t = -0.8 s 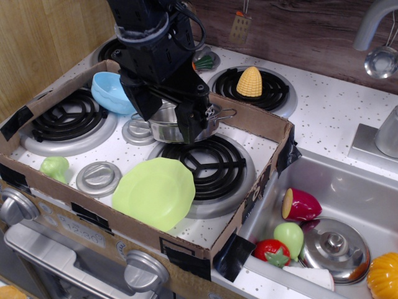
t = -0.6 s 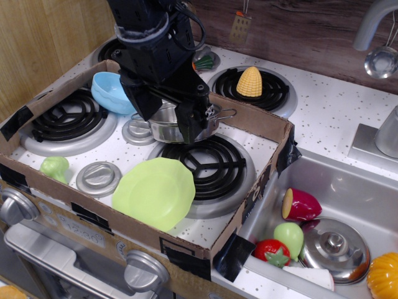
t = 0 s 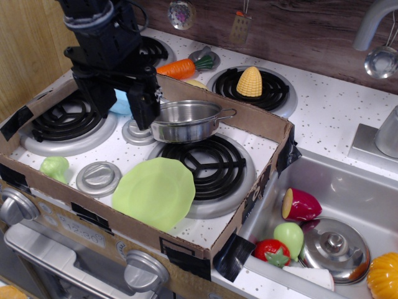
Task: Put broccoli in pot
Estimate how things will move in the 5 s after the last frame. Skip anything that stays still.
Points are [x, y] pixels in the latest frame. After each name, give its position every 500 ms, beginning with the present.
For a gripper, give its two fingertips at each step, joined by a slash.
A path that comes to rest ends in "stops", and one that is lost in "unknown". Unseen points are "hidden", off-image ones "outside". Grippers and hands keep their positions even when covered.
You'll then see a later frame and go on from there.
green toy broccoli: [55, 169] [55, 169] [55, 169] [55, 169] [55, 169] [54, 169] [54, 167] [56, 146] [79, 99] [117, 66] [162, 55]
black robot gripper: [103, 113]/[144, 129] [67, 103]/[104, 117] [50, 122]/[88, 135] [34, 141]/[73, 154] [17, 160]/[57, 172] [30, 169]/[69, 183] [39, 169]/[69, 179] [43, 147]/[72, 156] [67, 101]/[97, 110] [104, 69]/[135, 78] [149, 59]/[179, 67]

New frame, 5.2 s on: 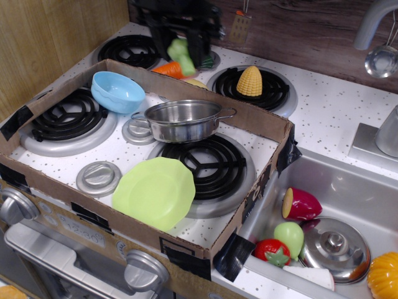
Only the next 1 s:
green toy broccoli: [181, 55] [188, 84] [176, 108]
black robot gripper: [167, 60]/[198, 67] [181, 73]/[216, 81] [178, 83]/[219, 93]

